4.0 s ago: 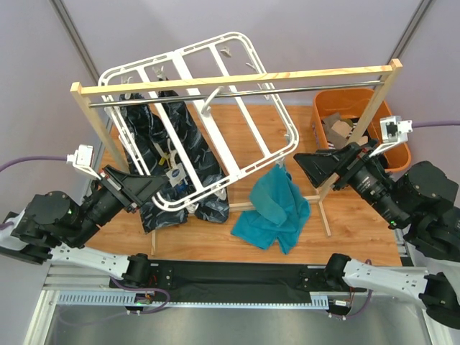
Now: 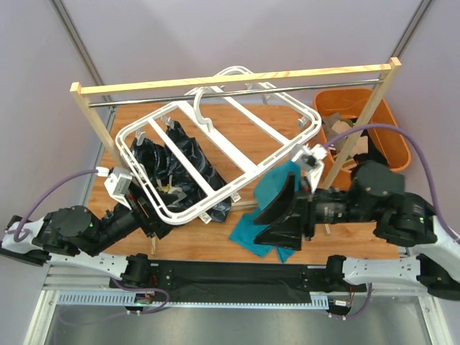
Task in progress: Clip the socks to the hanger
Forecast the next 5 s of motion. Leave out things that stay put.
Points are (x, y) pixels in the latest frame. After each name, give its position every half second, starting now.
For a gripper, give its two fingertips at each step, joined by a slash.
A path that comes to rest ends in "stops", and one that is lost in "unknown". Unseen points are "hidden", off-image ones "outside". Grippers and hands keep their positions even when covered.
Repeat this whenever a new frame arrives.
white plastic clip hanger: (217, 144) (216, 144) (216, 144) (213, 141) (210, 139) (209, 137) (207, 135) stops
robot's left gripper: (177, 196)/(189, 209) (174, 195)/(185, 207) (172, 195)/(183, 206) (173, 195)/(183, 207) (172, 198)/(180, 208) (179, 223)/(181, 233) (194, 231)/(194, 244) (197, 210)/(201, 221) (197, 198)/(204, 209) (188, 206)/(191, 216) (182, 233)/(179, 245)
robot's right gripper: (250, 235)/(251, 219) (216, 225)/(224, 210) (208, 225)/(213, 207) (197, 232)/(201, 210) (188, 225)/(195, 206) (184, 212)/(191, 199) (189, 201)/(198, 191) (202, 185)/(214, 176) (216, 185)/(231, 173) (217, 196)/(232, 175) (206, 206)/(218, 181)

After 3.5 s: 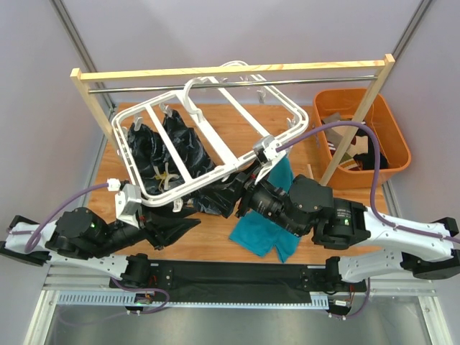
robot's left gripper: (197, 210)/(201, 220) (197, 198)/(204, 209) (188, 206)/(191, 216) (182, 233)/(179, 245) (133, 228)/(124, 243) (156, 202)/(153, 216) (164, 199)/(164, 212) (164, 195)/(165, 208) (163, 194)/(164, 206) (165, 196)/(165, 208) (169, 197)/(169, 209)
robot's right gripper: (202, 185)/(214, 176) (216, 185)/(231, 173) (217, 196)/(232, 175) (206, 206)/(218, 181) (193, 210)/(204, 185) (188, 216)/(199, 193) (191, 213)/(200, 194) (179, 225)/(189, 203) (176, 218)/(186, 196) (169, 207)/(178, 189) (168, 206)/(174, 193)

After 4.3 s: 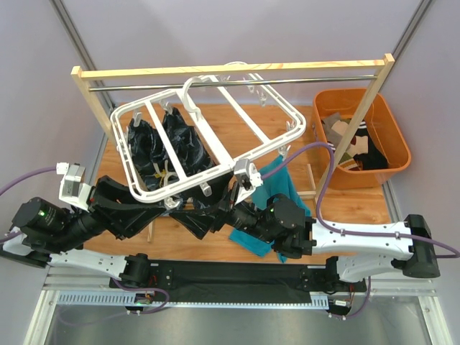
white plastic clip hanger: (203, 131) (204, 131) (205, 131) (207, 130) (214, 124) (221, 114) (223, 112) (225, 113) (231, 114) (235, 115) (238, 115)
robot's left gripper: (165, 195)/(165, 208) (169, 197)/(169, 209) (168, 196)/(168, 208) (170, 194)/(171, 204) (175, 191)/(179, 199) (180, 204)/(183, 207) (189, 195)/(196, 199) (180, 191)/(192, 194) (186, 187)/(197, 189) (191, 185)/(202, 189) (197, 180)/(208, 185)
robot's right gripper: (171, 208)/(181, 188) (168, 207)/(176, 191) (168, 204)/(170, 199) (170, 203)/(171, 200) (179, 195)/(181, 192) (193, 189)/(196, 188) (190, 189)/(193, 187) (194, 193)/(196, 191) (195, 193)/(197, 190) (197, 192)/(199, 189) (201, 191)/(203, 189)

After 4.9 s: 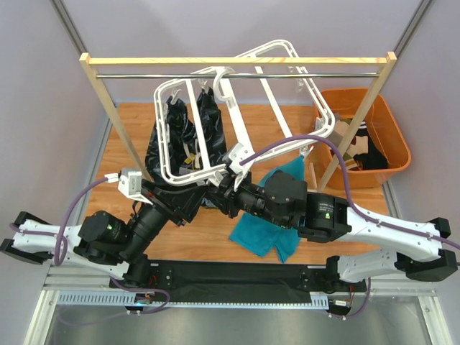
robot's left gripper: (197, 180)/(208, 185) (197, 181)/(210, 187) (206, 183)/(210, 184) (203, 183)/(206, 183) (197, 183)/(200, 183) (197, 186)/(200, 186) (198, 188)/(201, 188) (194, 190)/(197, 190) (189, 188)/(192, 189) (183, 188)/(186, 187) (184, 188)/(187, 188)
robot's right gripper: (201, 190)/(203, 188) (202, 193)/(204, 190) (208, 210)/(216, 198) (227, 212)/(239, 198) (296, 202)/(301, 198) (354, 168)/(362, 171) (376, 168)/(386, 177) (375, 119)/(385, 133) (353, 105)/(364, 115) (352, 119)/(361, 127) (340, 127)/(350, 134)

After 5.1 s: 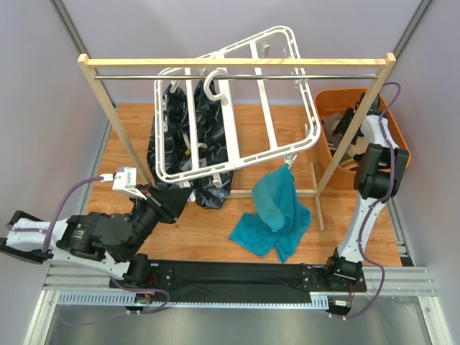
grey sock with maroon striped cuff: (333, 124) (333, 124) (333, 124) (333, 124) (333, 124) (333, 124) (333, 124) (333, 124) (333, 124) (341, 112) (364, 106)
robot's right gripper: (341, 130)/(348, 134) (346, 135)/(346, 135) (373, 130)/(373, 130) (370, 147)/(375, 151) (357, 110)/(366, 118) (340, 112)/(347, 119) (343, 101)/(348, 107) (334, 110)/(339, 116) (344, 116)/(344, 116) (363, 94)/(363, 94) (375, 98)/(375, 98)

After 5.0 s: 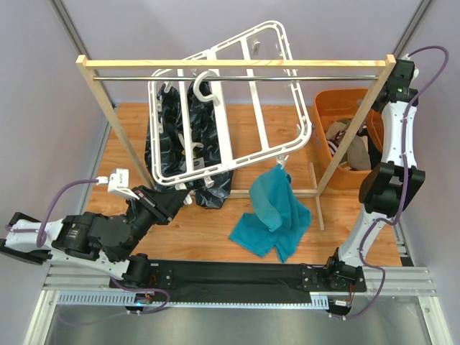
grey sock with maroon striped cuff: (367, 106) (365, 127) (363, 147) (363, 149) (362, 149) (362, 149) (362, 149) (367, 144) (372, 149) (343, 200) (298, 224)
robot's left gripper: (184, 191)/(186, 190) (183, 191)/(185, 190) (180, 190)/(183, 190) (181, 191)/(183, 191) (182, 191)/(185, 191) (183, 192)/(186, 191) (183, 192)/(186, 191) (183, 192)/(186, 191) (185, 193)/(188, 192) (188, 192)/(191, 192) (196, 194)/(199, 194)
robot's right gripper: (376, 99)/(376, 99) (386, 95)/(386, 95) (375, 141)/(385, 150) (372, 119)/(378, 123) (368, 124)/(375, 133) (364, 131)/(369, 140) (364, 137)/(366, 139) (375, 128)/(375, 128) (396, 133)/(396, 133) (363, 175)/(363, 175) (311, 206)/(311, 206)

